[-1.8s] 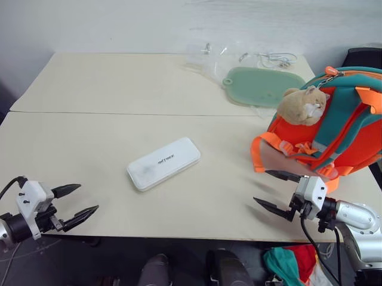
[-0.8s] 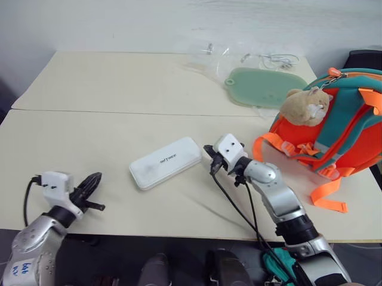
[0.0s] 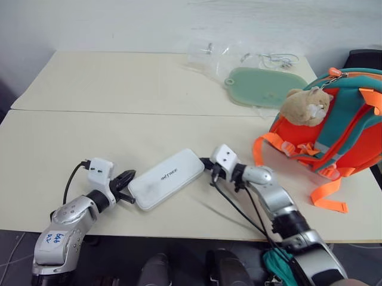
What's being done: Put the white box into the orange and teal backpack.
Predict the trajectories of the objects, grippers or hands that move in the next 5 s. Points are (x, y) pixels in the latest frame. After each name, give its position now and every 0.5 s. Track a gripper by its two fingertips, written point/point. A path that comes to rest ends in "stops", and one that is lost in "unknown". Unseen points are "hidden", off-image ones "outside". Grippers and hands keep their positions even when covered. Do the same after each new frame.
white box: (167, 179) (167, 181) (172, 180) (176, 177) (181, 175) (187, 172) (189, 176) (191, 179) (191, 179) (194, 179) (191, 176)
left gripper: (134, 170)/(135, 172) (118, 190)/(120, 192) (135, 198)/(137, 200) (137, 194)/(139, 196) (133, 188)/(134, 190) (136, 182)/(137, 184) (141, 178)/(143, 180) (137, 176)/(140, 179) (153, 167)/(145, 175) (174, 169)/(167, 178) (181, 171)/(176, 178)
right gripper: (199, 159)/(198, 161) (211, 160)/(210, 162) (204, 157)/(203, 159) (215, 159)/(214, 161) (231, 162)/(230, 164) (240, 159)/(239, 160) (245, 166)/(244, 168) (253, 173)/(252, 175) (239, 181)/(238, 182) (232, 174)/(232, 176) (227, 175)/(227, 177)

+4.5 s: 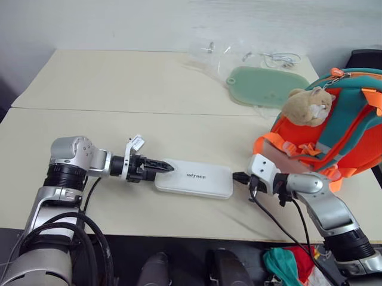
white box: (194, 179) (191, 176) (163, 165) (143, 159) (130, 149) (114, 138) (99, 142) (124, 122) (150, 119) (191, 117) hidden
orange and teal backpack: (335, 123) (335, 123) (335, 123) (335, 123) (329, 121) (303, 116) (248, 119) (241, 121) (244, 122) (246, 122) (248, 123)
beige plush zipper charm: (304, 107) (304, 107) (304, 107) (304, 107) (289, 98) (251, 92) (191, 116) (192, 129) (197, 131) stops
left gripper: (174, 169)/(167, 178) (181, 171)/(176, 178) (154, 166)/(151, 173) (134, 164)/(132, 171) (123, 155)/(122, 161) (109, 144)/(109, 151) (95, 148)/(96, 154) (119, 131)/(117, 137) (141, 128)/(138, 130) (176, 122)/(174, 119) (198, 122)/(196, 111)
right gripper: (232, 174)/(232, 176) (227, 175)/(227, 177) (302, 165)/(285, 174) (356, 141)/(326, 157) (306, 127)/(290, 137) (244, 119)/(239, 123) (212, 149)/(208, 152) (220, 155)/(217, 158) (225, 154)/(222, 156) (224, 157)/(221, 159) (224, 158)/(221, 161)

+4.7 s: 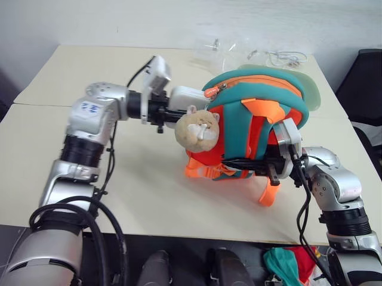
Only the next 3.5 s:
orange and teal backpack: (248, 123) (247, 123) (247, 123) (246, 122) (241, 122) (236, 121) (234, 119) (234, 118)
beige plush zipper charm: (197, 130) (199, 131) (202, 131) (197, 134) (185, 143) (173, 152) (167, 150) (168, 147)
left gripper: (196, 116)/(194, 111) (199, 126)/(197, 112) (203, 136)/(200, 113) (197, 142)/(194, 124) (185, 147)/(182, 133) (172, 152)/(170, 143) (138, 176)/(130, 158) (115, 202)/(103, 178)
right gripper: (224, 160)/(221, 162) (224, 158)/(221, 160) (224, 156)/(221, 158) (224, 153)/(221, 155) (226, 152)/(223, 154) (228, 150)/(225, 153) (256, 147)/(250, 165) (285, 147)/(276, 175)

